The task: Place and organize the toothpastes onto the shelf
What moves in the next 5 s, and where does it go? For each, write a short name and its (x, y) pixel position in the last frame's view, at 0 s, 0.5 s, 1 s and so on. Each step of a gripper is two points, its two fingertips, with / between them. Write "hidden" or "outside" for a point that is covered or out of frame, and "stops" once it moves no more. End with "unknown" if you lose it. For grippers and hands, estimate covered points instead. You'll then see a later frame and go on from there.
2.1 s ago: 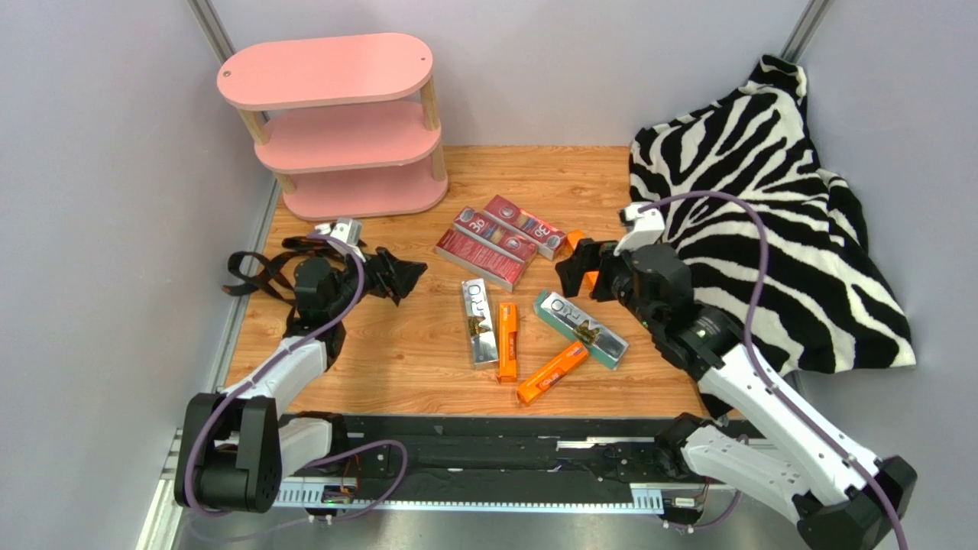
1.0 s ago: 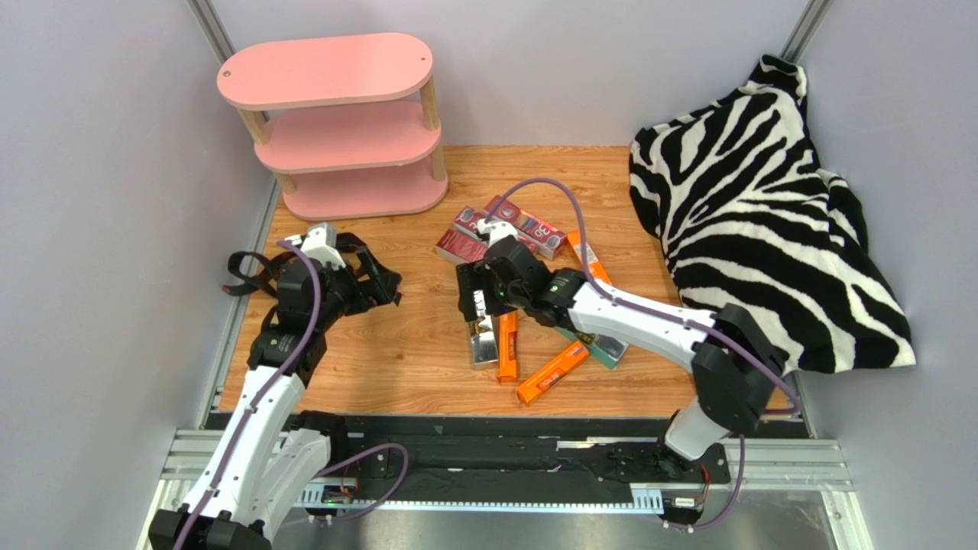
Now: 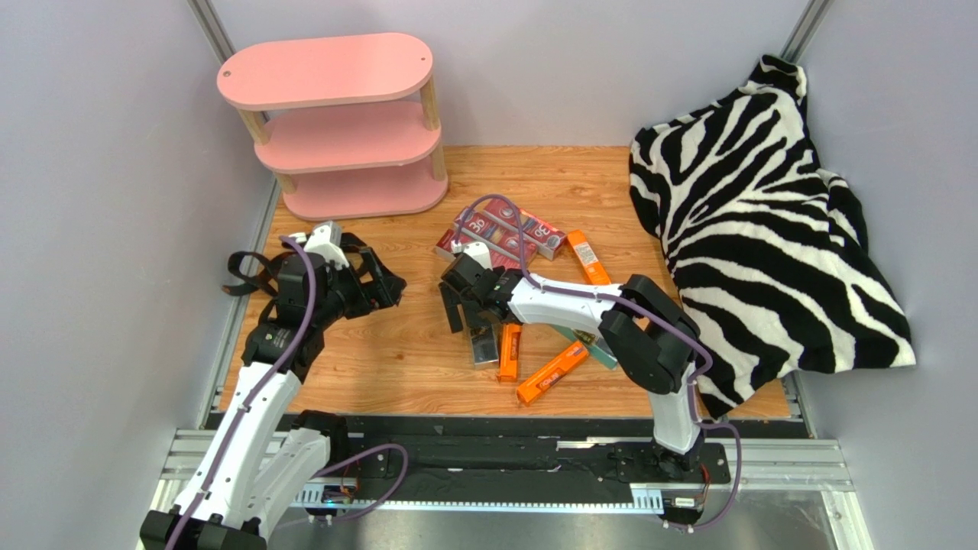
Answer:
silver and teal toothpaste box: (478, 321) (480, 322) (480, 322) (492, 313) (540, 297) (602, 293) (644, 304) (653, 305) (649, 301) (647, 299) (640, 298)
robot's left gripper: (369, 291)/(404, 281) (368, 293)/(403, 282) (368, 296)/(403, 285) (392, 291)/(427, 290) (433, 289)/(468, 302) (500, 299)/(531, 330) (576, 323)/(597, 366) (599, 334)/(613, 377) (592, 340)/(605, 381) (593, 333)/(610, 368) (576, 298)/(604, 331)
robot's right gripper: (459, 319)/(496, 308) (464, 321)/(488, 315) (466, 319)/(486, 315) (478, 304)/(499, 302) (523, 280)/(543, 285) (613, 280)/(620, 292) (643, 291)/(644, 304) (654, 290)/(658, 302) (638, 287)/(648, 298) (640, 286)/(649, 297) (630, 294)/(639, 303)

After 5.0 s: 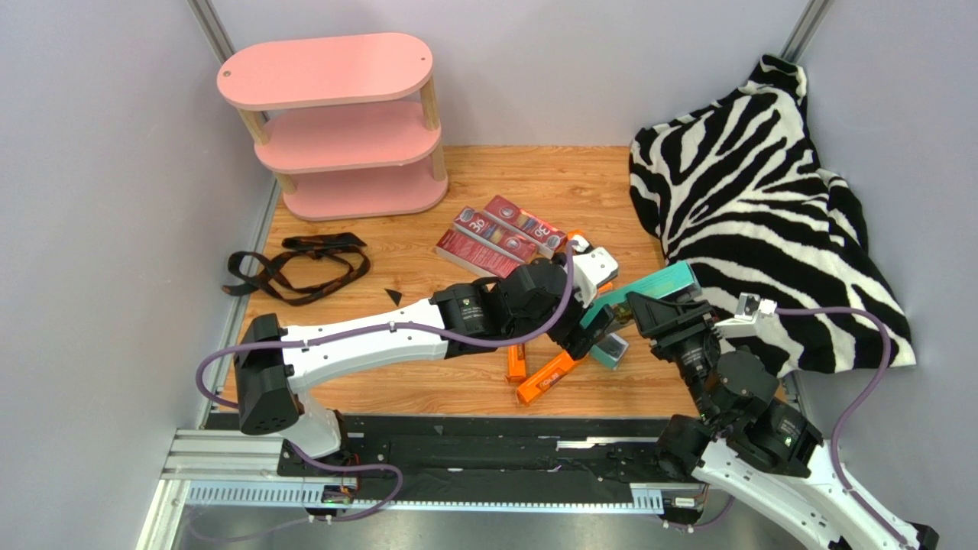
silver and teal toothpaste box: (640, 298) (637, 300) (635, 302) (626, 296) (605, 281) (591, 280) (586, 295) (586, 298) (627, 293) (639, 280) (622, 272)
robot's left gripper: (577, 299)/(605, 333) (583, 302)/(607, 340) (598, 320)/(609, 345) (595, 320)/(605, 338) (552, 287)/(559, 297) (557, 309)/(552, 318) (554, 319)/(548, 327) (554, 312)/(549, 326) (538, 273)/(542, 292) (543, 254)/(540, 273) (555, 261)/(550, 276)
robot's right gripper: (631, 294)/(639, 303) (626, 299)/(635, 307) (627, 303)/(635, 310) (624, 305)/(633, 311) (617, 302)/(631, 306) (600, 314)/(616, 294) (563, 306)/(576, 289) (564, 300)/(571, 292) (609, 289)/(615, 284) (636, 271)/(637, 268) (603, 263)/(605, 261)

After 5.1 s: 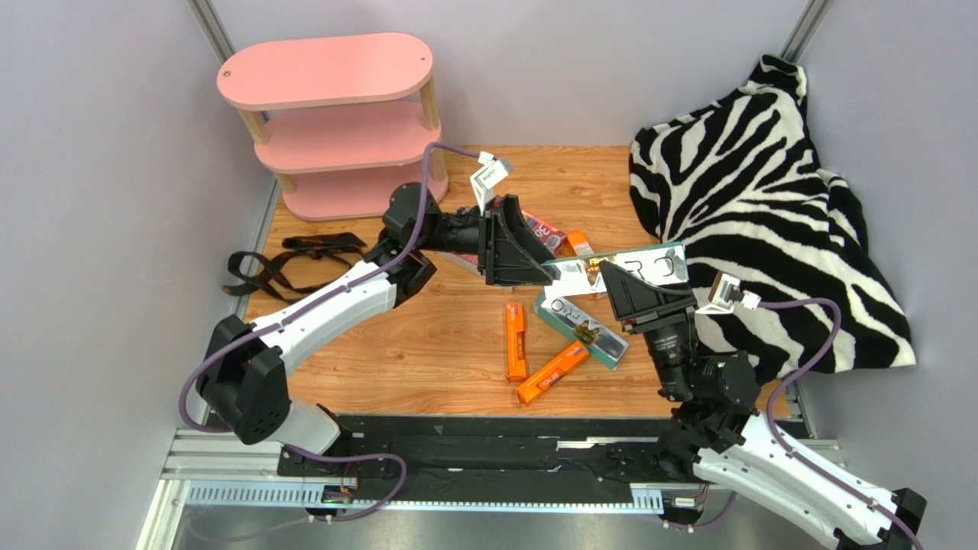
silver and teal toothpaste box: (616, 270) (616, 270) (614, 276) (589, 239) (540, 167) (482, 129) (443, 113) (416, 96) (371, 74) (338, 66) (324, 61)
robot's left gripper: (560, 264)/(555, 279) (562, 274)/(560, 281) (562, 278)/(561, 285) (550, 247)/(551, 252) (498, 190)/(502, 190) (441, 159)/(449, 158) (410, 149)/(420, 144) (392, 131)/(401, 123) (352, 114)/(357, 101) (323, 98)/(326, 82) (316, 96)/(319, 79)
robot's right gripper: (602, 262)/(604, 260) (601, 262)/(603, 259) (604, 261)/(606, 255) (610, 265)/(615, 266) (680, 166)/(691, 184) (655, 155)/(674, 169) (696, 182)/(706, 186) (649, 219)/(672, 213) (583, 251)/(623, 249) (571, 263)/(613, 263) (569, 271)/(610, 271)

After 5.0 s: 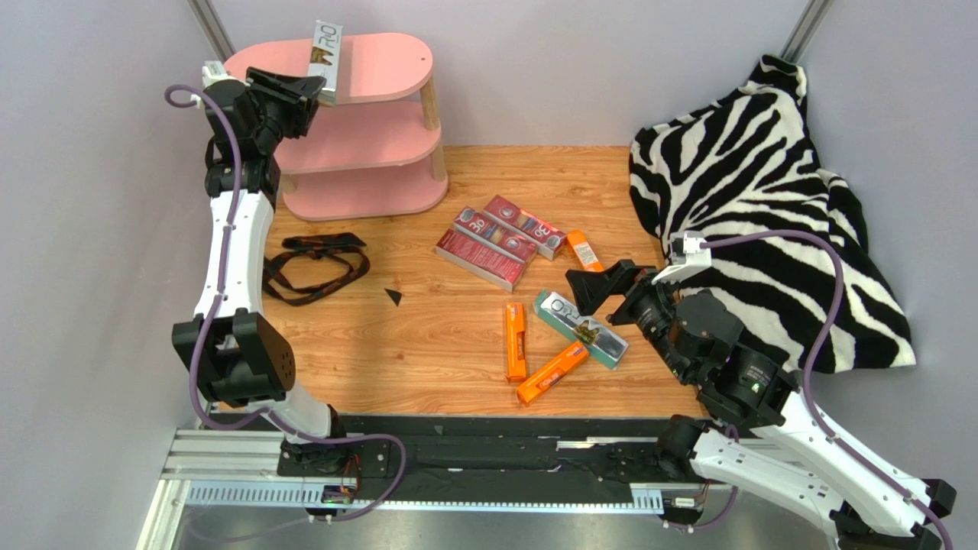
robot's left gripper: (316, 95)/(319, 78) (312, 79)/(316, 62) (310, 84)/(317, 63) (298, 88)/(311, 62) (293, 98)/(307, 72) (281, 112)/(296, 89) (353, 172)/(370, 158) (422, 250)/(441, 245) (439, 294)/(458, 292) (443, 304)/(461, 302) (444, 304)/(462, 302)
robot's right gripper: (568, 272)/(609, 272) (562, 279)/(603, 280) (560, 283)/(601, 284) (557, 287)/(598, 289) (557, 293)/(597, 296) (558, 298)/(597, 301) (557, 315)/(603, 312) (545, 324)/(590, 312) (545, 310)/(586, 298) (542, 313)/(580, 301) (548, 320)/(582, 309)

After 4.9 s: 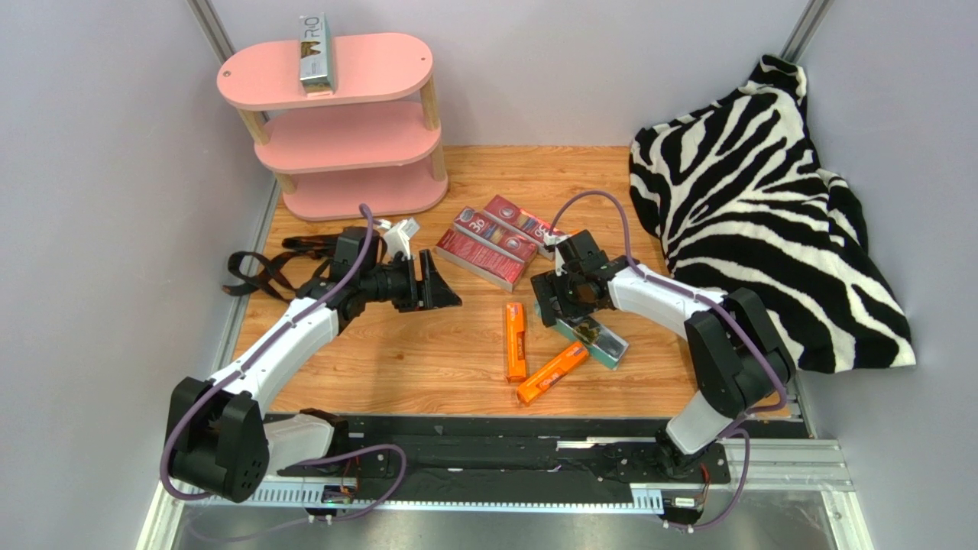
silver and teal toothpaste box: (581, 328) (582, 330) (579, 332) (575, 306) (586, 294) (603, 290) (619, 292) stops
robot's left gripper: (444, 304)/(462, 302) (444, 305)/(462, 302) (443, 303)/(461, 301) (447, 292)/(465, 293) (487, 288)/(506, 300) (505, 296)/(523, 315) (523, 308)/(540, 332) (549, 322)/(565, 351) (561, 308)/(579, 336) (568, 308)/(583, 332) (571, 311)/(582, 328)
robot's right gripper: (545, 319)/(581, 307) (553, 317)/(580, 309) (554, 316)/(577, 309) (553, 286)/(575, 283) (578, 268)/(598, 273) (610, 265)/(618, 275) (644, 274)/(639, 286) (643, 275)/(635, 287) (642, 275)/(633, 288) stops

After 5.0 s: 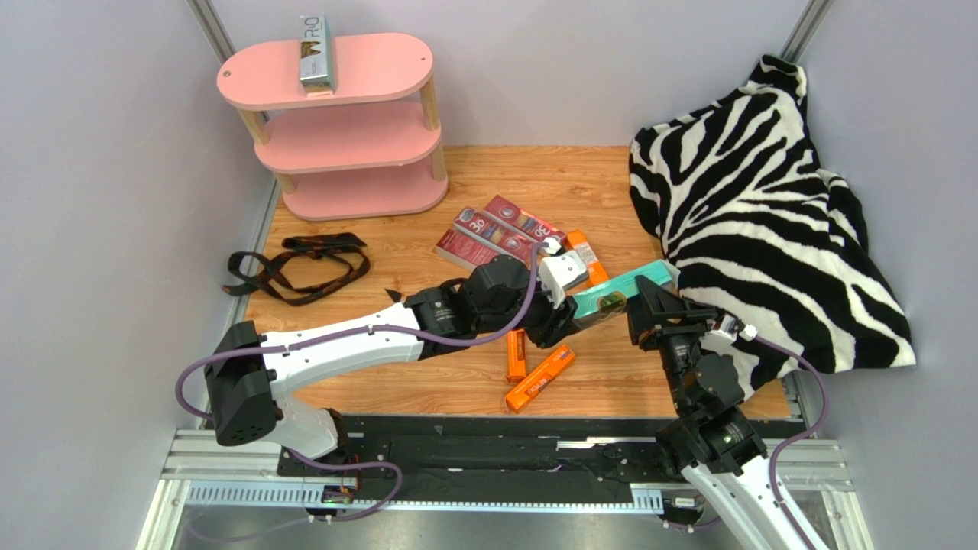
silver and teal toothpaste box: (614, 296) (616, 290) (612, 267) (589, 218) (529, 137) (433, 67) (354, 33) (281, 24) (267, 50) (284, 62) (283, 64)
robot's left gripper: (571, 311)/(582, 328) (572, 306)/(583, 323) (569, 285)/(581, 299) (550, 243)/(564, 252) (498, 180)/(512, 186) (416, 125)/(430, 124) (353, 103)/(366, 95) (284, 80)/(295, 67) (274, 100)/(283, 86) (290, 105)/(298, 90) (288, 104)/(299, 83)
robot's right gripper: (639, 277)/(629, 292) (644, 267)/(631, 291) (645, 268)/(636, 292) (633, 276)/(629, 300) (625, 281)/(624, 305) (617, 284)/(618, 308) (615, 288)/(618, 311) (608, 296)/(613, 319) (606, 304)/(613, 327) (604, 309)/(612, 333) (601, 312)/(610, 335)

